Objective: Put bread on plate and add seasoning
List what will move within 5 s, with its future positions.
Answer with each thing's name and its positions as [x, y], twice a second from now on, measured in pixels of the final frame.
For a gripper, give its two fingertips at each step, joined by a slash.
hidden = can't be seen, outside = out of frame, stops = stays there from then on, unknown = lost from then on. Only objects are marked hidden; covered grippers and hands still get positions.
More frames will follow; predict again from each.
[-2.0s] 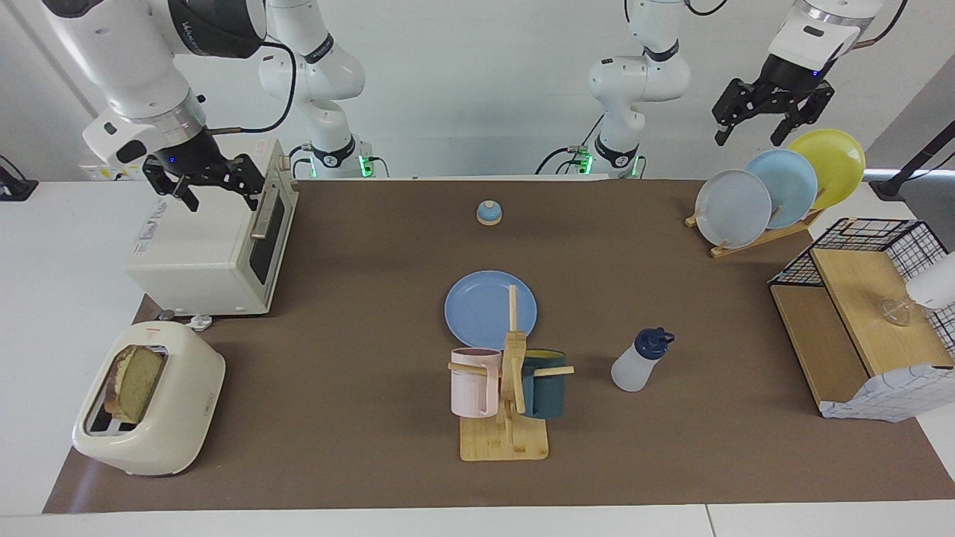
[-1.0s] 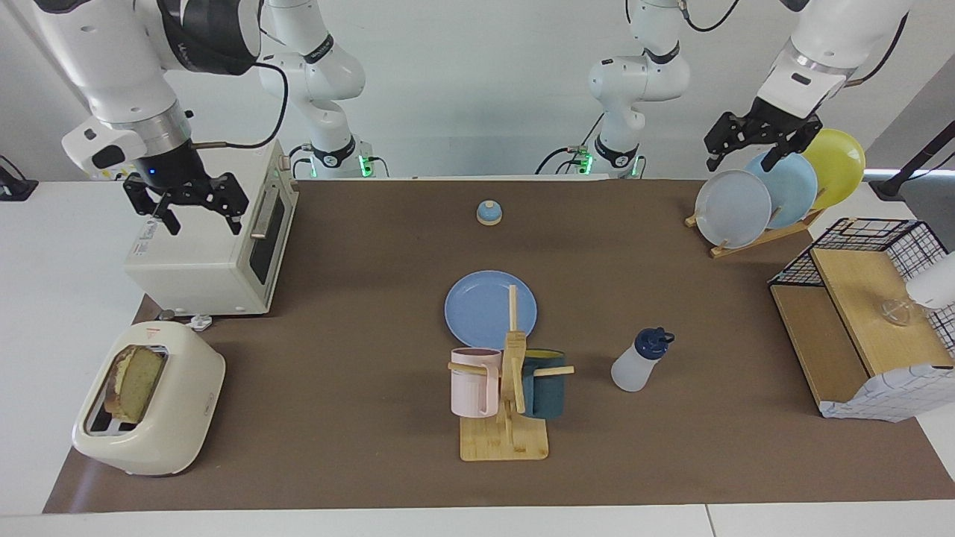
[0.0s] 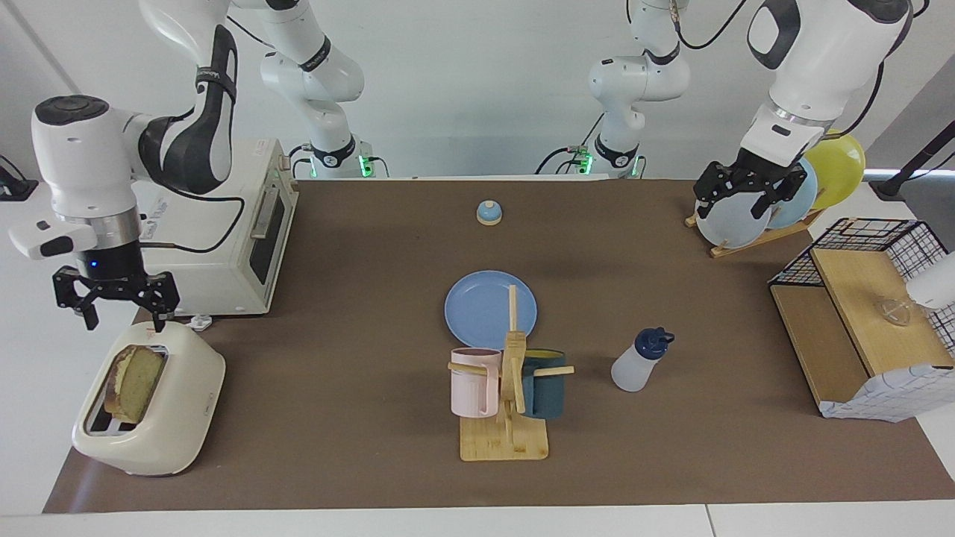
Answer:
slice of bread: [134, 386] [134, 386] [128, 386] [124, 365] [215, 306] [329, 291] [462, 276] [485, 290] [492, 295] [493, 295] [484, 297]
robot's left gripper: [698, 223]/[748, 223] [649, 243]/[699, 248] [627, 269]/[673, 275] [612, 296]/[655, 302] [603, 310]/[644, 317] [592, 320]/[633, 326] [610, 334]/[652, 337] [601, 346]/[644, 346] [618, 357]/[662, 356] [618, 367]/[662, 364] [618, 370]/[662, 368]
robot's right gripper: [94, 336]/[155, 338] [96, 356]/[148, 357] [113, 361]/[124, 360] [107, 335]/[113, 334] [233, 265]/[238, 264] [369, 245]/[373, 244] [455, 250]/[459, 249] [479, 269]/[483, 268] [491, 269]/[494, 269] [479, 275]/[482, 275] [450, 285]/[453, 284]

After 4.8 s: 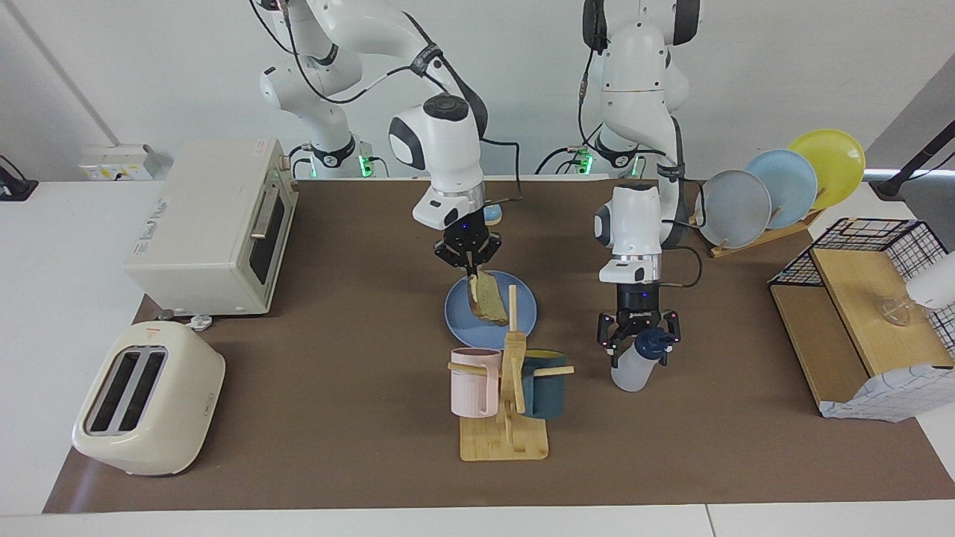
slice of bread: [488, 297] [475, 298] [472, 300] [472, 304] stops
seasoning bottle with blue cap: [639, 361] [639, 361] [642, 362] [648, 364] [655, 371] [662, 374] [662, 364] [661, 337] [672, 293] [662, 246] [635, 222]
robot's left gripper: [618, 369]/[662, 366] [619, 372]/[663, 368] [626, 375]/[662, 372] [635, 379]/[656, 376] [642, 385]/[664, 383] [648, 388]/[670, 386] [646, 379]/[670, 378] [644, 346]/[668, 349] [654, 299]/[678, 307] [648, 249]/[668, 264] [628, 222]/[640, 241]
robot's right gripper: [455, 284]/[458, 283] [445, 285]/[448, 285] [448, 288]/[451, 288] [446, 293]/[449, 293] [444, 292]/[447, 292] [436, 289]/[463, 287] [431, 286]/[472, 282] [428, 257]/[474, 255] [432, 225]/[478, 220] [447, 204]/[493, 196] [488, 194]/[534, 184]

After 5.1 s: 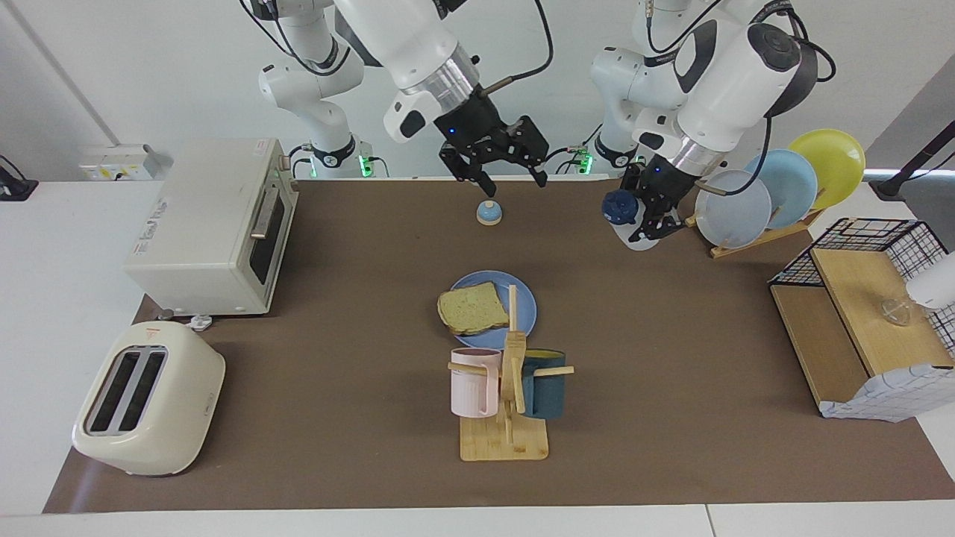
seasoning bottle with blue cap: [631, 219] [616, 210] stops
robot's left gripper: [624, 221]/[635, 239] [611, 208]/[618, 227] stops
robot's right gripper: [496, 194]/[543, 185] [548, 194]/[592, 185] [564, 182]/[603, 174] [569, 180]/[604, 173] [570, 178]/[600, 172] [572, 179]/[598, 174] [573, 179]/[596, 175] [581, 178]/[588, 177] [582, 178]/[588, 177] [586, 177]/[589, 177] [569, 198]/[571, 198]

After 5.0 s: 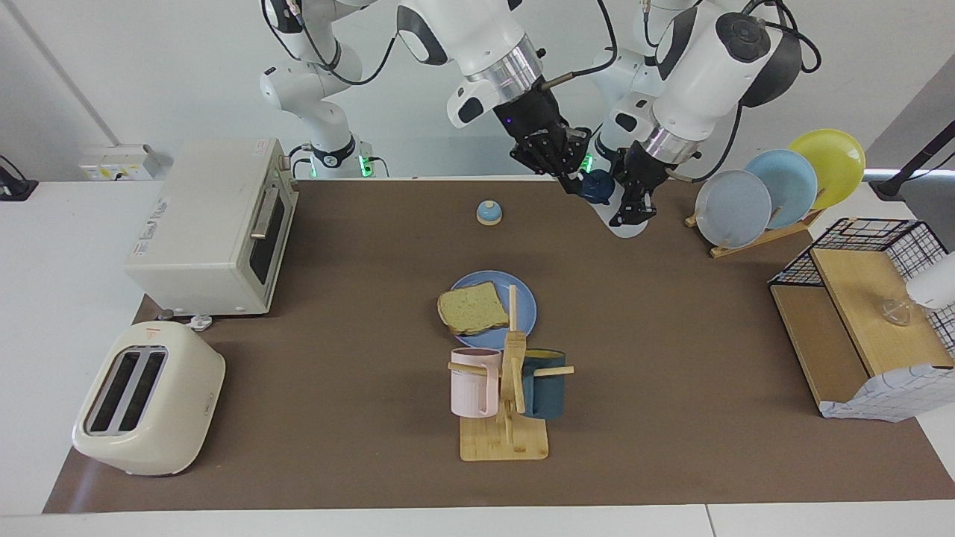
seasoning bottle with blue cap: [616, 206] [616, 206] [616, 207] [589, 213] [570, 222] [545, 234] [547, 235] [552, 250] [555, 261] [559, 266] [572, 271]
robot's left gripper: [610, 205]/[616, 223] [610, 205]/[616, 224] [613, 206]/[619, 225] [588, 212]/[595, 230] [559, 229]/[564, 245] [552, 235]/[556, 249] [554, 246]/[556, 260] [564, 258]/[564, 272] [571, 261]/[571, 275] [572, 265]/[571, 279] [585, 268]/[582, 282]
robot's right gripper: [569, 197]/[572, 197] [530, 216]/[561, 214] [361, 258]/[411, 258] [241, 231]/[294, 235] [220, 213]/[273, 214] [209, 218]/[261, 220] [201, 218]/[254, 220] stops

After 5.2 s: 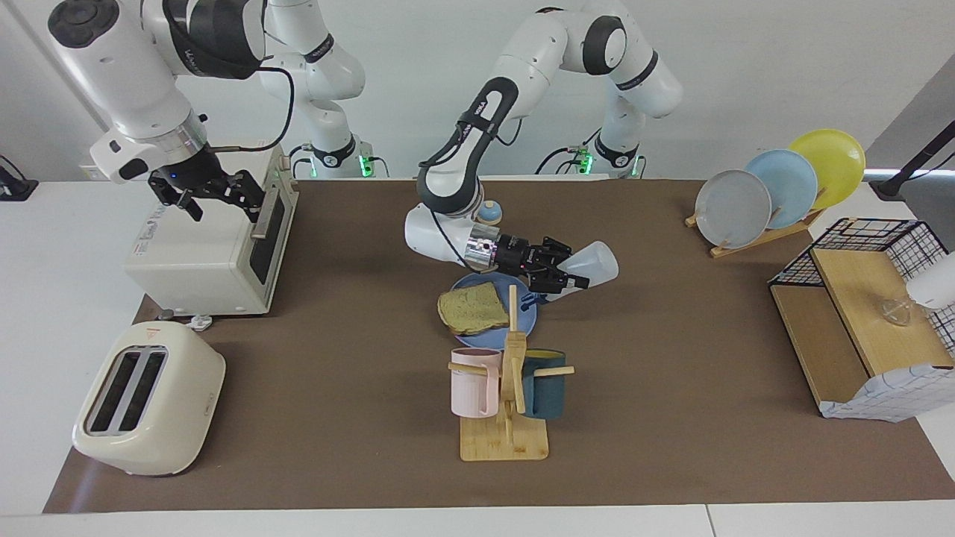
seasoning bottle with blue cap: [577, 273] [555, 264] [551, 264] [574, 278] [557, 279] [538, 268] [572, 290] [596, 300] [608, 285] [641, 263] [669, 275]
robot's left gripper: [592, 270]/[590, 284] [569, 264]/[566, 277] [564, 260]/[561, 273] [598, 282]/[597, 296] [576, 278]/[574, 292] [547, 262]/[542, 275] [591, 290]/[590, 305] [609, 298]/[611, 312] [622, 279]/[627, 293] [649, 261]/[661, 273] [667, 274]/[686, 286]

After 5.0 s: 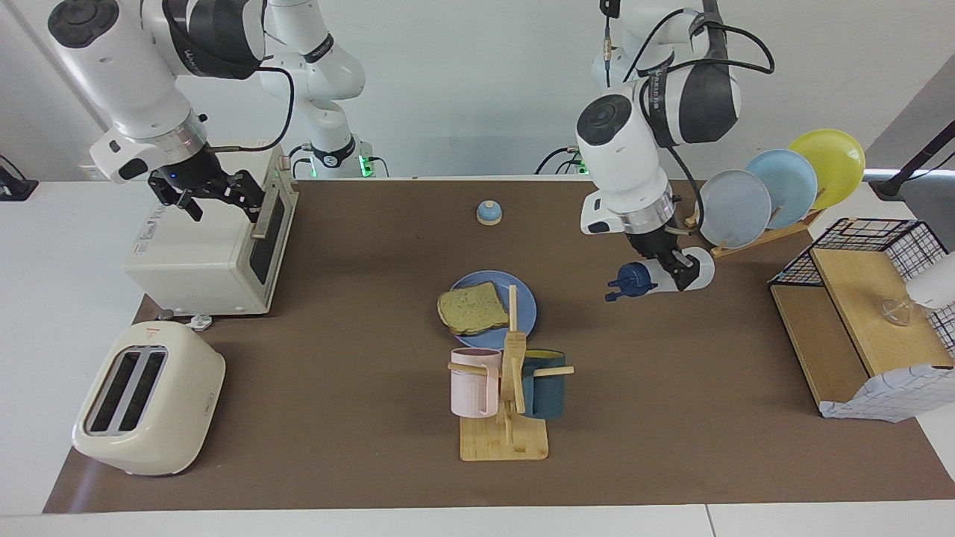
seasoning bottle with blue cap: [668, 274] [689, 289] [698, 308] [691, 325] [672, 324] [659, 331] [642, 339] [638, 342] [630, 345] stops
robot's left gripper: [667, 273]/[686, 285] [683, 291]/[707, 303] [681, 313]/[706, 323] [674, 336]/[699, 341] [659, 337]/[683, 340] [647, 348]/[670, 349] [632, 356]/[654, 357] [630, 358]/[652, 358] [617, 361]/[638, 363] [617, 362]/[639, 363] [605, 356]/[648, 360]

